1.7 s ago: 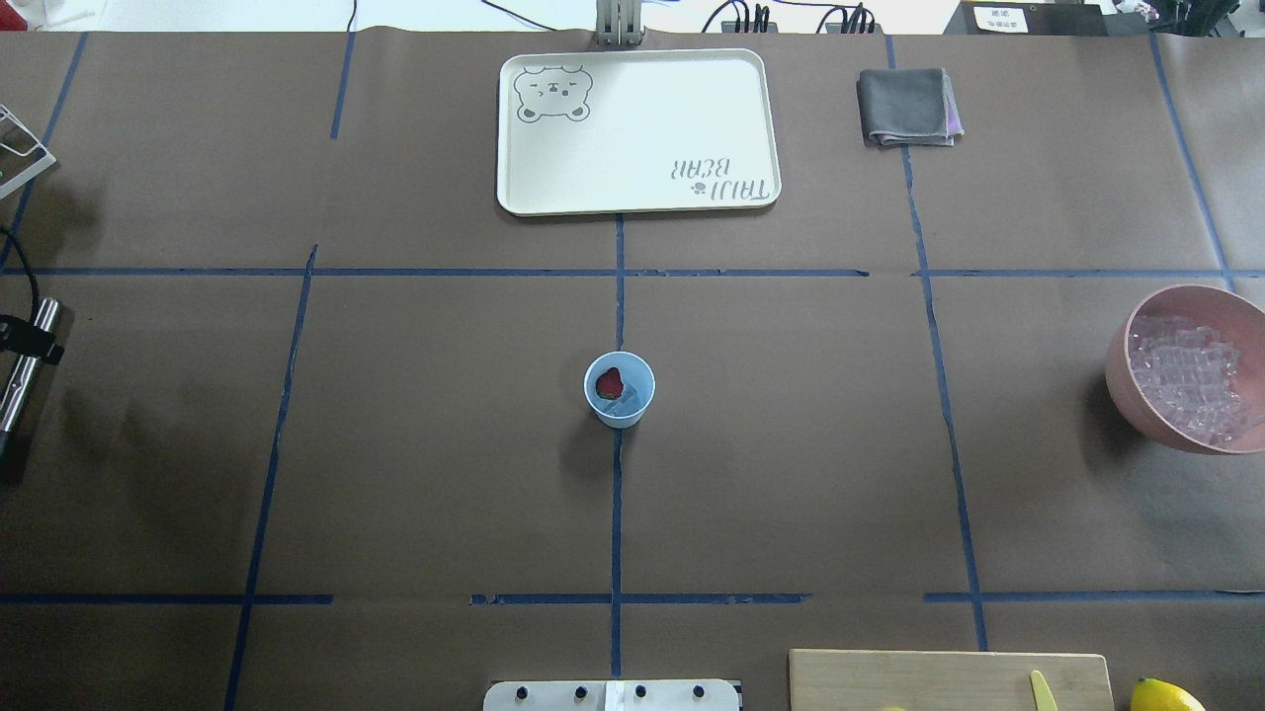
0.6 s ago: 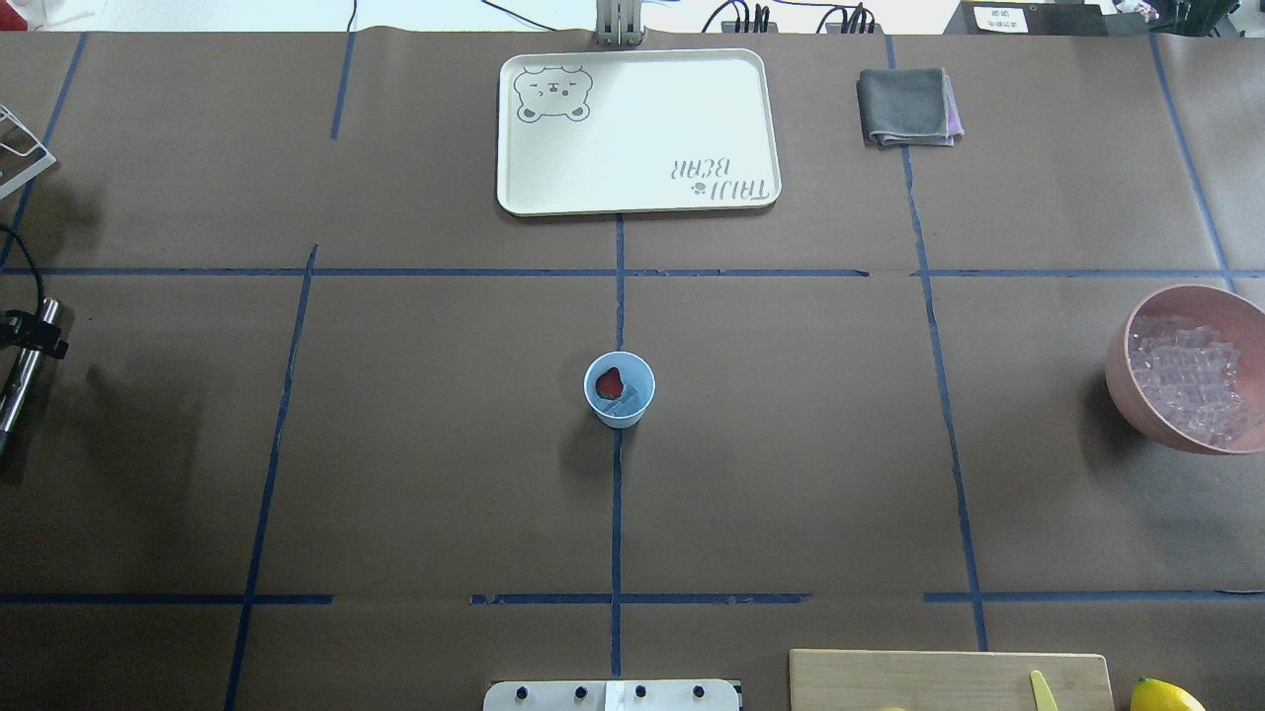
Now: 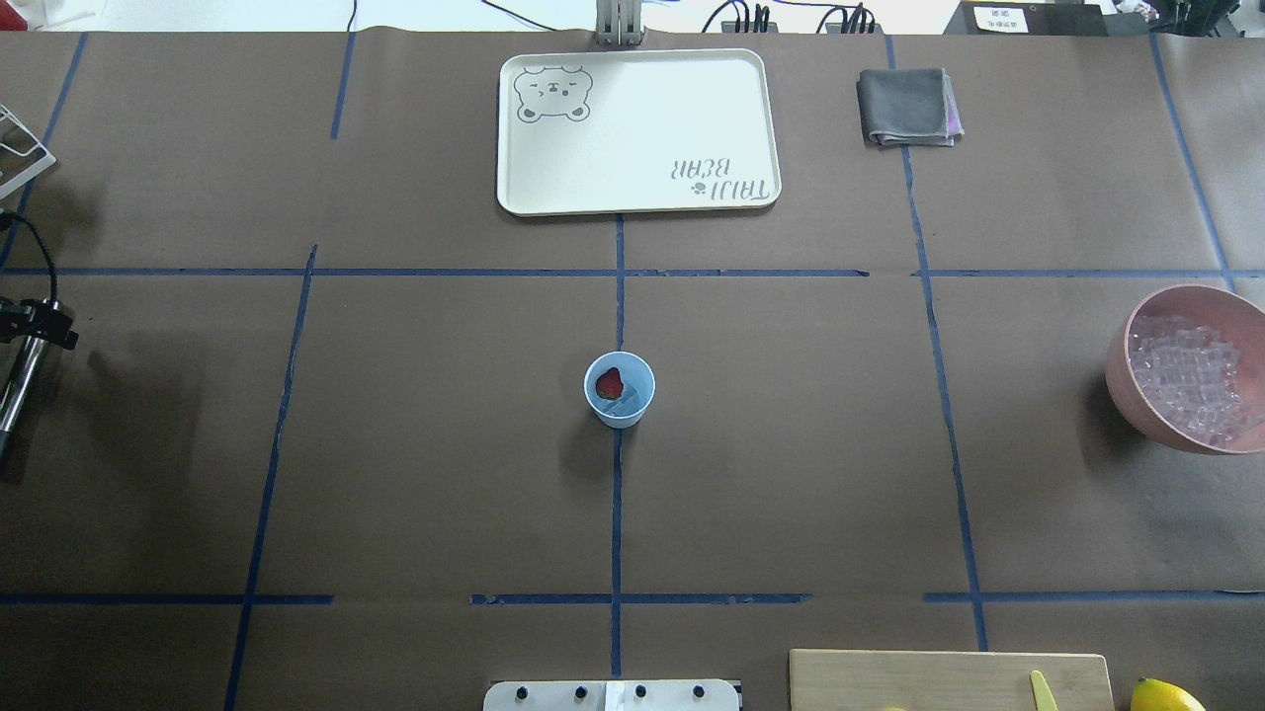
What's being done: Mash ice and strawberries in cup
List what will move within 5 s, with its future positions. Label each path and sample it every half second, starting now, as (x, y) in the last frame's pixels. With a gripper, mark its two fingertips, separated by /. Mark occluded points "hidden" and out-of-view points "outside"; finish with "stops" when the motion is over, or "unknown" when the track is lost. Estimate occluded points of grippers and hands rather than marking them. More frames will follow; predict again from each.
steel muddler with black tip: (24, 377) (24, 377) (24, 377) (25, 383) (35, 361) (152, 331) (351, 306) (551, 280) (613, 256) (629, 260) (632, 303)
robot's left gripper: (11, 335)/(70, 341) (8, 336)/(61, 341) (14, 343)/(52, 346) (21, 349)/(49, 351) (48, 322)/(68, 323) (182, 249)/(202, 250) (431, 256)/(451, 264) (585, 238)/(605, 250) (624, 202)/(643, 218) (634, 218)/(653, 236) (634, 265)/(653, 284)

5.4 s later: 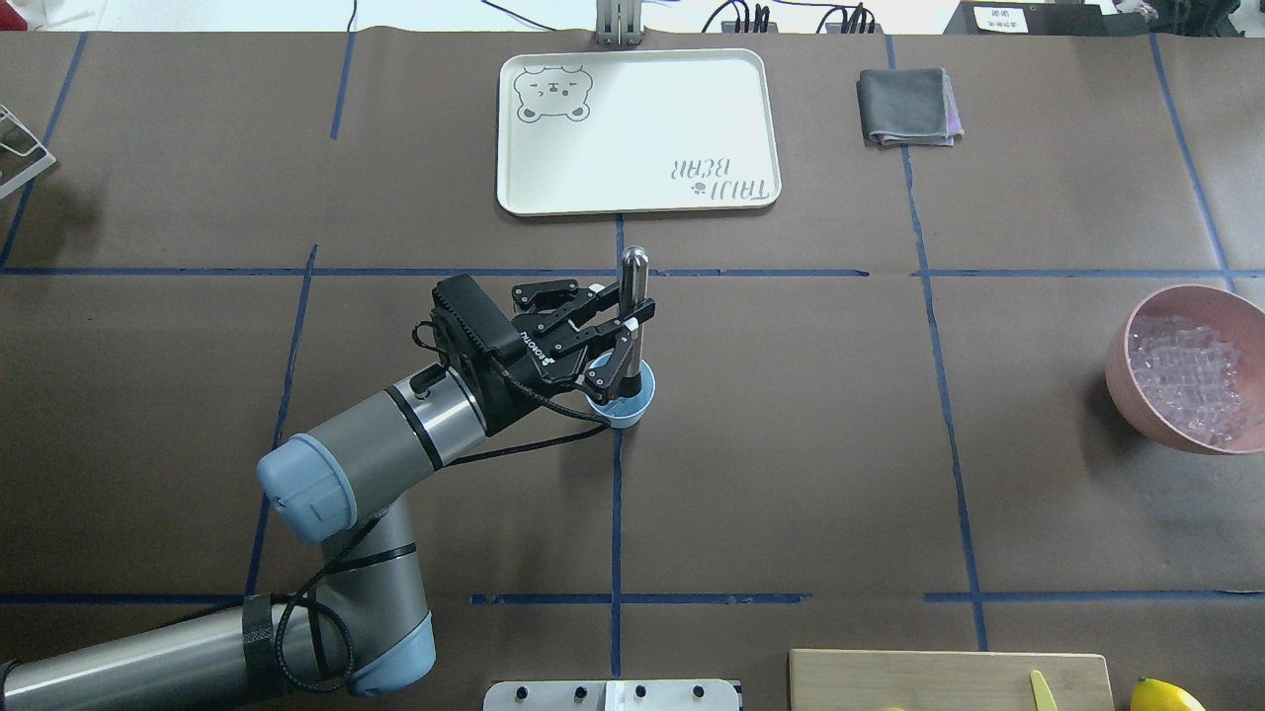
steel muddler with black tip: (632, 324) (632, 344) (635, 353) (642, 338) (622, 302) (589, 255) (538, 211) (344, 199) (182, 232) hidden hidden
robot's left gripper: (635, 285)/(653, 303) (636, 314)/(653, 333) (638, 328)/(655, 348) (650, 306)/(668, 327) (656, 283)/(676, 304) (638, 249)/(660, 267) (545, 167)/(569, 180) (339, 158)/(361, 167) (105, 232)/(127, 234) outside outside

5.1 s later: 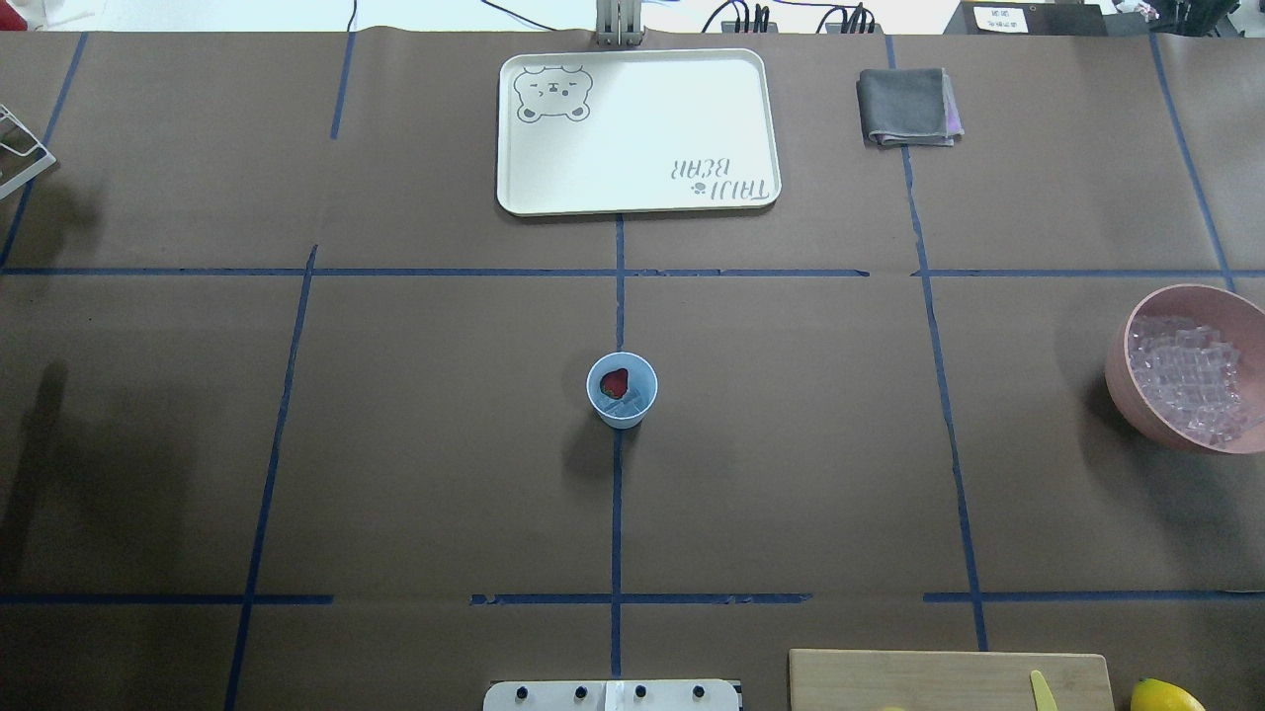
robot's left gripper: outside outside outside/(12, 344) (2, 349)/(25, 350) outside/(36, 354) outside/(52, 338) outside outside outside outside outside

